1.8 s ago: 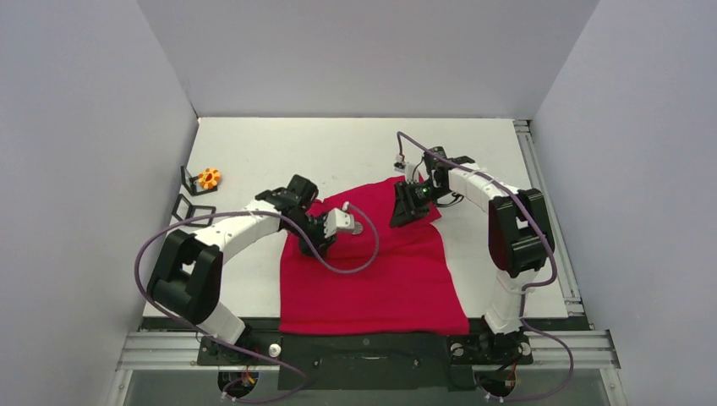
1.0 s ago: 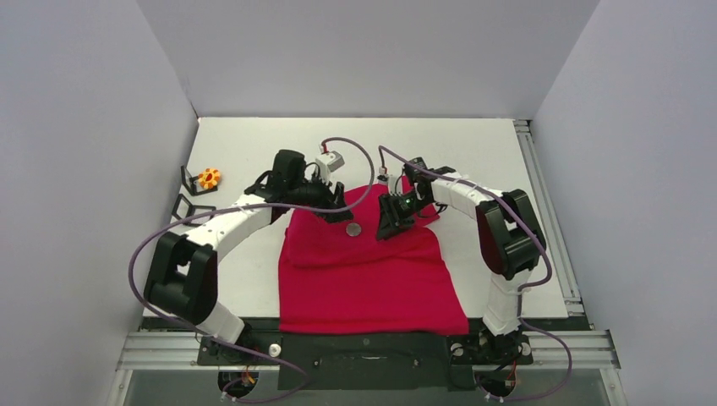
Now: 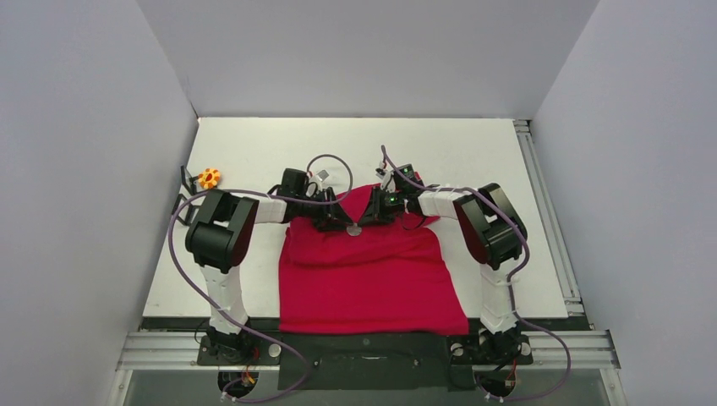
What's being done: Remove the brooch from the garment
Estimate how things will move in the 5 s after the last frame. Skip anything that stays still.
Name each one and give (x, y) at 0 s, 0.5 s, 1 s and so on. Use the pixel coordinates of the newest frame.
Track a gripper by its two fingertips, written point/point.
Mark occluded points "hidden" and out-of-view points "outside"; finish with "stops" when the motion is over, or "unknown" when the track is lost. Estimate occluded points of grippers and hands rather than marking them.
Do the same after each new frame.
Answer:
round silver brooch: (354, 230) (358, 229) (361, 227) (363, 224) (363, 224) hidden hidden (364, 201) (361, 199) (362, 204) (363, 218)
robot's left gripper: (348, 227)/(353, 223) (356, 225)/(356, 225) (356, 223)/(356, 223) (357, 222)/(357, 222) (359, 221)/(359, 221) (359, 220)/(359, 220) (361, 221)/(361, 221) (339, 201)/(342, 191) (349, 192)/(350, 191) (344, 189)/(348, 192) (338, 198)/(337, 211)
robot's right gripper: (358, 225)/(358, 225) (363, 225)/(365, 225) (369, 224)/(377, 220) (372, 228)/(379, 219) (367, 230)/(370, 223) (369, 226)/(369, 226) (369, 227)/(369, 227) (371, 214)/(371, 214) (362, 205)/(362, 205) (364, 215)/(364, 215) (370, 227)/(370, 227)

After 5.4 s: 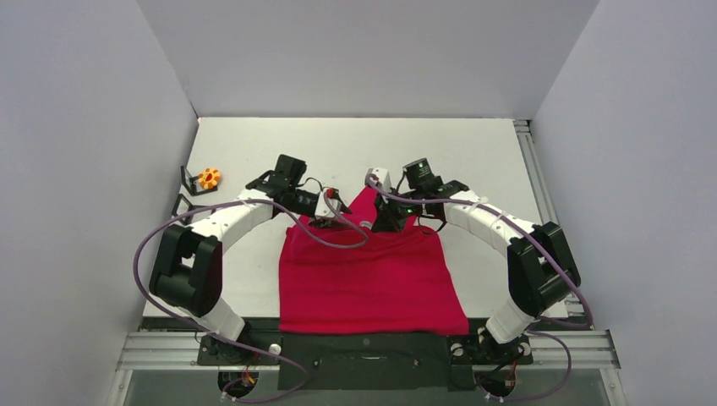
round silver brooch: (365, 224) (365, 228) (365, 228) (368, 224) (369, 208) (369, 193) (366, 199) (356, 216) (357, 211) (353, 206) (363, 201)
robot's left gripper: (352, 216)/(350, 225) (367, 219)/(365, 227) (367, 223)/(366, 228) (366, 227)/(366, 227) (362, 207)/(362, 207) (364, 193)/(364, 193) (361, 197)/(361, 197) (350, 212)/(350, 212) (354, 214)/(354, 214) (354, 210)/(354, 210) (343, 198)/(345, 220)
robot's right gripper: (371, 231)/(371, 231) (371, 234)/(371, 234) (371, 235)/(371, 235) (369, 233)/(371, 228) (380, 207)/(384, 203) (371, 199)/(375, 196) (376, 209)/(380, 205) (368, 190)/(375, 191) (356, 199)/(362, 204) (355, 206)/(356, 207) (366, 199)/(366, 199)

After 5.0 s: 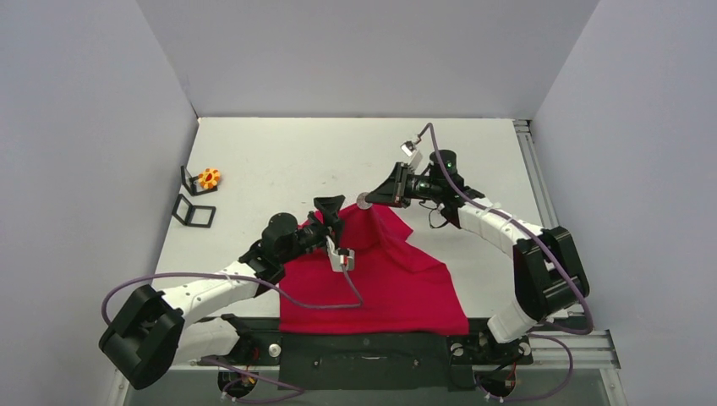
round silver brooch: (363, 201) (366, 209) hidden hidden hidden hidden (345, 222) (335, 216) hidden hidden hidden
robot's left gripper: (344, 198)/(345, 220) (303, 188)/(324, 195) (329, 218)/(336, 208) (348, 207)/(354, 198) (352, 208)/(354, 205) (354, 208)/(354, 208) (347, 211)/(347, 211) (341, 213)/(341, 213) (330, 200)/(330, 200) (323, 205)/(323, 205) (325, 221)/(325, 221)
robot's right gripper: (366, 199)/(366, 199) (368, 208)/(368, 208) (362, 216)/(362, 216) (356, 215)/(356, 215) (353, 214)/(353, 214) (352, 216)/(354, 214) (352, 218)/(368, 202) (353, 219)/(364, 210) (347, 210)/(357, 203) (341, 209)/(349, 206) (332, 205)/(343, 203)

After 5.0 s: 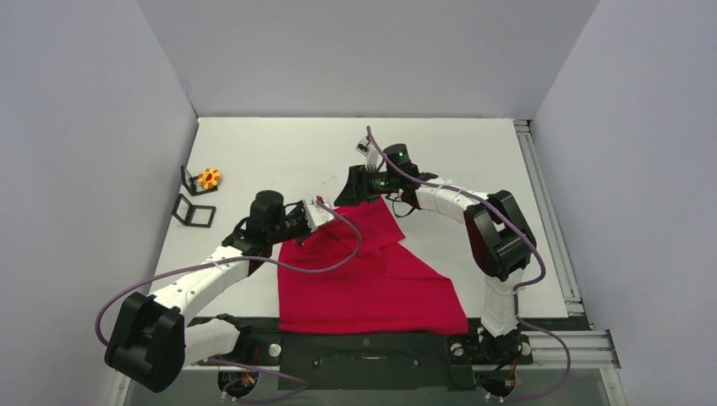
robot's left gripper: (325, 221)/(325, 221) (324, 223)/(324, 223) (330, 213)/(330, 213) (339, 205)/(339, 205) (346, 209)/(346, 209) (348, 209)/(348, 209) (347, 210)/(347, 210) (347, 210)/(347, 210) (334, 197)/(340, 208) (342, 205)/(345, 211) (345, 206)/(346, 208)
robot's right gripper: (334, 204)/(345, 203) (341, 226)/(341, 226) (343, 238)/(343, 238) (361, 226)/(365, 223) (356, 215)/(359, 209) (349, 215)/(349, 214) (352, 221)/(352, 219) (350, 217)/(350, 217) stops

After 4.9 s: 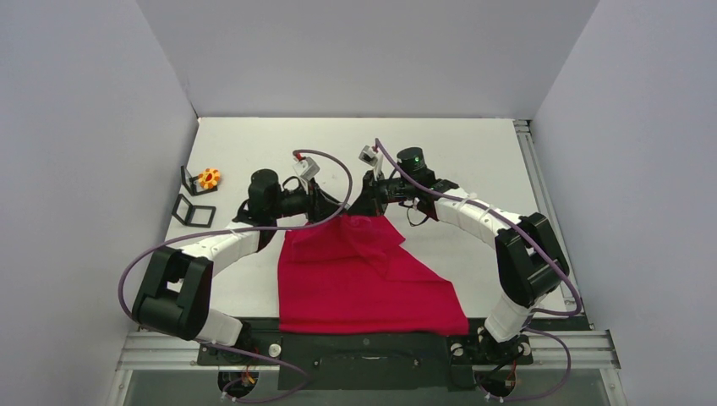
round silver brooch: (344, 206) (345, 207) (346, 215) (347, 219) (335, 227) (308, 222) (305, 189) (322, 184) (338, 190) stops
robot's left gripper: (344, 206)/(346, 208) (346, 208)/(346, 209) (337, 205)/(339, 210) (347, 212)/(348, 215) (340, 219)/(340, 219) (315, 224)/(315, 224) (298, 186)/(298, 186) (328, 179)/(328, 179) (335, 185)/(335, 185) stops
robot's right gripper: (346, 214)/(346, 214) (348, 214)/(348, 214) (351, 220)/(351, 220) (352, 223)/(352, 223) (358, 221)/(359, 218) (371, 219)/(376, 211) (372, 193)/(382, 182) (353, 196)/(361, 181) (344, 195)/(351, 181) (339, 197)/(345, 186) (338, 195)/(343, 186)

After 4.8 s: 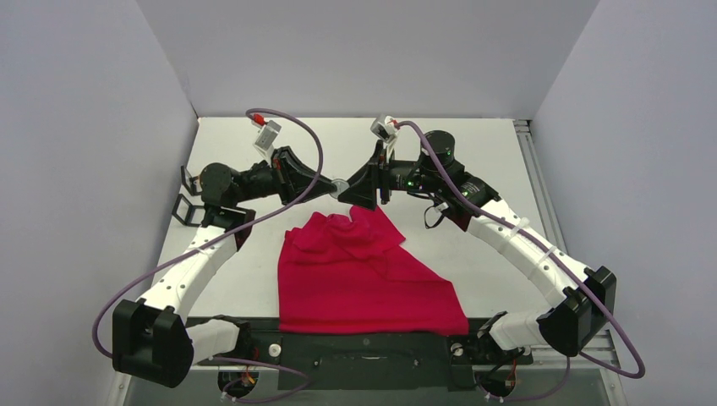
round silver brooch: (339, 187) (338, 185) (337, 183) (337, 183) (337, 184) (338, 179) (327, 172) hidden hidden hidden hidden
robot's left gripper: (336, 185)/(336, 185) (337, 185)/(337, 185) (336, 180)/(336, 180) (336, 181)/(336, 181) (337, 182)/(337, 182) (336, 176)/(336, 176) (330, 169)/(330, 169) (282, 162)/(282, 162) (217, 204)/(217, 204) (193, 213)/(193, 213) (196, 206)/(196, 206)
robot's right gripper: (338, 195)/(344, 186) (336, 193)/(339, 187) (338, 185)/(339, 183) (336, 188)/(337, 187) (337, 188)/(337, 188) (338, 182)/(338, 182) (341, 171)/(343, 169) (356, 175)/(365, 170) (382, 181)/(393, 174) (389, 188)/(400, 181) (389, 190)/(400, 185)

